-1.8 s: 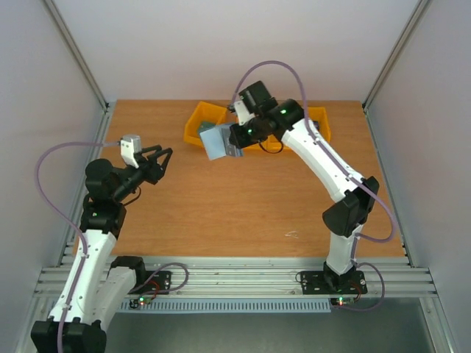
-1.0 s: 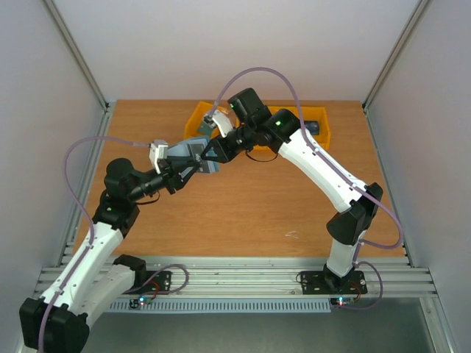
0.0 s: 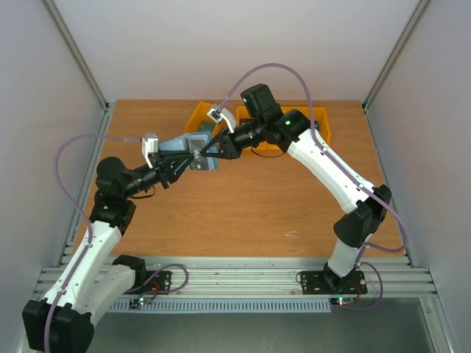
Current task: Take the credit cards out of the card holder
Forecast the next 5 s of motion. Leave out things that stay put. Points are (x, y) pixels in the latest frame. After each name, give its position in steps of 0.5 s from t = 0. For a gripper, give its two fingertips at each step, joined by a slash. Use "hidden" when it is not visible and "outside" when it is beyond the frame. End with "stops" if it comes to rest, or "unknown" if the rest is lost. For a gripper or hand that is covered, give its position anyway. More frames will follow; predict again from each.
blue card holder: (188, 152) (189, 153) (190, 153) (189, 154) (190, 154) (204, 149) (214, 164) (208, 200) (211, 211) stops
black VIP card: (198, 154) (199, 155) (199, 155) (198, 156) (197, 157) (191, 154) (185, 151) (185, 151) (187, 155) (193, 169) (199, 187)
robot's left gripper: (189, 153)/(193, 157) (189, 152)/(189, 153) (189, 156)/(189, 157) (187, 157)/(188, 157) (187, 158)/(187, 158) (181, 154)/(181, 154) (176, 153)/(176, 153) (176, 154)/(176, 154) (177, 155)/(177, 155) (189, 181)/(189, 181) (190, 189)/(190, 189)
robot's right gripper: (201, 155)/(201, 153) (200, 151)/(200, 149) (203, 162)/(203, 154) (210, 156)/(210, 156) (212, 156)/(212, 155) (222, 149)/(222, 149) (235, 158)/(235, 158) (218, 203)/(218, 203) (224, 203)/(231, 200) (230, 163)/(230, 147) (207, 178)/(206, 168)

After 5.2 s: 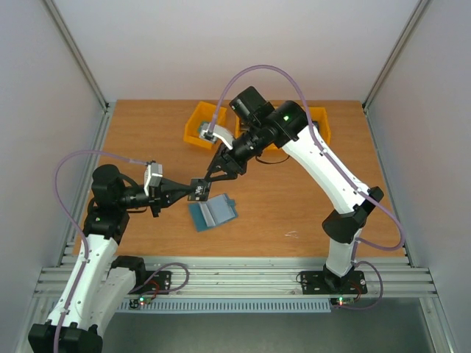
black VIP card: (199, 189) (199, 190) (218, 157) (234, 138) (250, 119) (250, 121) (249, 122) stops
robot's left gripper: (190, 189)/(190, 189) (190, 189)/(190, 189) (169, 159)/(187, 175) (143, 178)/(165, 173) (139, 184)/(162, 178) (137, 185)/(160, 178) (137, 185)/(160, 178) (137, 185)/(160, 178) (139, 185)/(162, 178) (160, 188)/(179, 184) (180, 204)/(197, 201)
robot's right gripper: (208, 181)/(207, 172) (206, 184)/(206, 184) (226, 151)/(226, 151) (264, 118)/(264, 118) (257, 116)/(257, 116) (250, 118)/(250, 118) (247, 118)/(252, 121) (248, 111)/(258, 115) (244, 110)/(256, 111) (222, 169)/(232, 162) (222, 209)/(231, 205)

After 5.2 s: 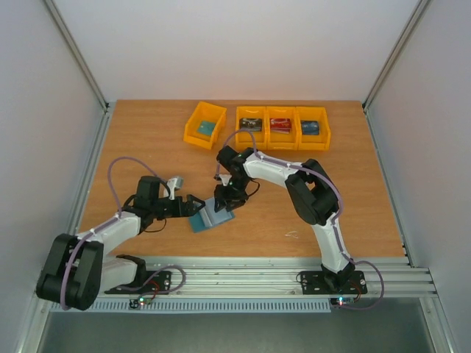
blue card holder: (211, 213) (209, 216) (209, 203) (208, 179) (200, 168) (198, 166) (196, 164) (195, 163) (195, 162) (194, 160) (195, 154)
robot's left gripper: (188, 205)/(205, 204) (197, 205)/(200, 205) (199, 201)/(199, 202) (194, 171)/(194, 171) (183, 154)/(183, 155) (181, 151)/(181, 151) (180, 150)/(181, 151) (179, 149)/(180, 150) (179, 149)/(179, 150) (180, 150)/(180, 151) (170, 147)/(187, 161)
robot's right gripper: (216, 213)/(224, 210) (210, 209)/(215, 207) (212, 202)/(218, 199) (237, 163)/(241, 152) (232, 168)/(232, 152) (231, 180)/(234, 160) (216, 186)/(223, 159) (209, 185)/(218, 157) (210, 182)/(218, 157) (206, 167)/(209, 158) (209, 156)/(209, 156)

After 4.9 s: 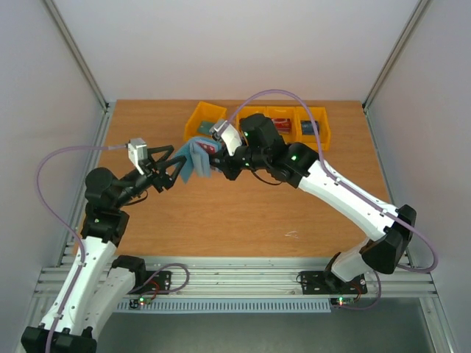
blue card holder: (196, 157) (186, 145) (179, 160) (190, 164) (196, 170) (197, 168) (205, 163) (208, 162) (205, 160) (193, 158) (190, 160)
red VIP card: (208, 152) (197, 142) (188, 158) (202, 164) (210, 170) (211, 168) (219, 163) (223, 163) hidden hidden (201, 160)
robot's left gripper: (172, 147)/(184, 158) (169, 153)/(189, 166) (160, 157)/(182, 165) (169, 155)/(185, 171) (178, 163)/(184, 176) (180, 166)/(185, 177) (178, 164)/(183, 176) (178, 164)/(184, 176) (176, 159)/(185, 180) (175, 157)/(187, 178) (174, 159)/(182, 168)
robot's right gripper: (208, 160)/(208, 160) (198, 151)/(199, 151) (194, 165)/(194, 164) (206, 169)/(206, 169) (212, 175)/(212, 175) (212, 175)/(212, 175) (220, 169)/(220, 169) (225, 168)/(225, 168) (222, 163)/(222, 163) (209, 162)/(209, 162) (203, 165)/(204, 164)

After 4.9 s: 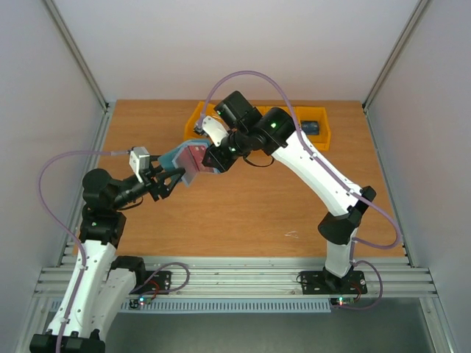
blue card holder: (190, 160) (190, 162) (190, 167) (193, 168) (198, 165) (203, 163) (204, 161) (201, 161) (201, 162) (195, 167) (196, 165)
red VIP card: (201, 159) (200, 162) (201, 164) (206, 165) (211, 164) (216, 163) (217, 160) (213, 161) (213, 161) (208, 166) (207, 163)
robot's left gripper: (173, 157)/(184, 170) (178, 164)/(179, 165) (180, 167)/(181, 168) (180, 168)/(181, 169) (178, 165)/(182, 172) (178, 167)/(182, 175) (178, 167)/(183, 177) (179, 167)/(184, 179) (179, 166)/(186, 186) (181, 170)/(183, 173) (182, 172)/(182, 173)
robot's right gripper: (204, 164)/(204, 164) (202, 168)/(202, 166) (196, 178)/(202, 157) (191, 169)/(191, 167) (198, 167)/(198, 166) (203, 165)/(203, 164) (203, 163)/(203, 162) (200, 164)/(200, 163) (200, 164)/(200, 163) (195, 169)/(195, 168) (215, 162)/(214, 154)

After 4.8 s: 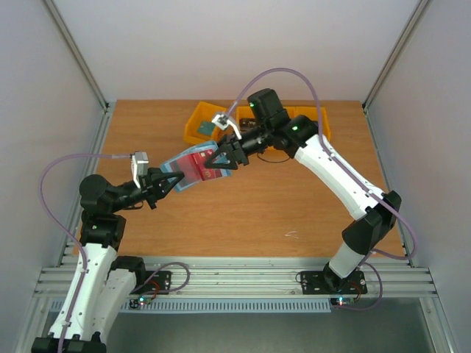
blue card holder: (195, 166) (196, 162) (200, 155) (190, 157) (183, 160) (181, 159) (181, 157) (185, 156) (199, 155) (212, 154) (217, 181)
red VIP card: (207, 165) (207, 161) (209, 156) (198, 160) (190, 164) (187, 164) (186, 164) (185, 162) (184, 159) (183, 156) (183, 155)
robot's left gripper: (182, 172)/(182, 173) (182, 172)/(182, 173) (153, 149)/(165, 154) (183, 162)/(187, 168) (185, 167)/(186, 169) (183, 168)/(184, 169) (183, 167)/(183, 168) (178, 161)/(180, 164) (179, 163)/(179, 163) (174, 160)/(174, 160) (174, 160)/(174, 160)
robot's right gripper: (207, 168)/(205, 157) (214, 160)/(214, 160) (217, 151)/(217, 151) (202, 161)/(202, 161) (195, 163)/(195, 162) (202, 171)/(201, 160) (203, 174)/(203, 173) (205, 172)/(205, 172) (206, 170)/(206, 170) (230, 158)/(230, 158) (227, 195)/(227, 195)

